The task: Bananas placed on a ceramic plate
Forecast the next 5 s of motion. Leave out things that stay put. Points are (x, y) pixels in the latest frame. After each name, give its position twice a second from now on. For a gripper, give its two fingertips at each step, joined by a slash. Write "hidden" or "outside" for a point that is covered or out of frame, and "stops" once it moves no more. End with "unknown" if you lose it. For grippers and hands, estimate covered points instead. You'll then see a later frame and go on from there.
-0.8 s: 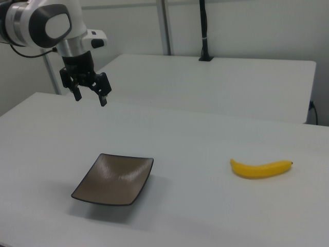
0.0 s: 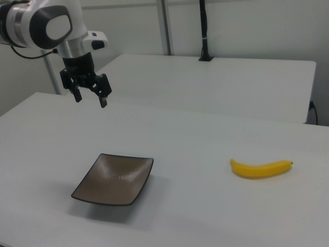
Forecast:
yellow banana: (261, 170) (261, 170) (261, 170) (261, 170) (261, 170) (261, 170) (261, 170) (261, 170) (261, 170) (260, 168) (244, 143)
gripper: (104, 106)/(81, 102) (126, 107)/(105, 100) (164, 106)/(151, 92) (202, 118)/(195, 100) (229, 137)/(224, 117) (247, 143)/(241, 122) (259, 162)/(253, 141) (263, 174)/(257, 152) (263, 179)/(257, 158) (262, 174)/(260, 166) (260, 154)/(257, 146)

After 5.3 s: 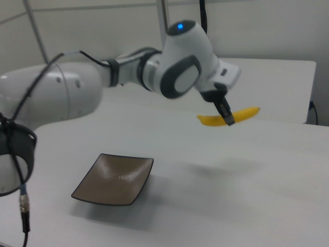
yellow banana: (229, 118) (168, 119) (130, 128) (119, 147) (111, 163) (109, 168) (107, 173) (110, 181) (114, 186) stops
gripper: (232, 124)/(228, 117) (179, 111)/(173, 106) (131, 134)/(125, 130) (120, 157)/(114, 152) (122, 170)/(117, 165) (116, 178)/(111, 173) (115, 180)/(110, 175) (115, 181)/(109, 175) (113, 187)/(107, 181) (113, 169)/(99, 157) (98, 105)/(82, 97)

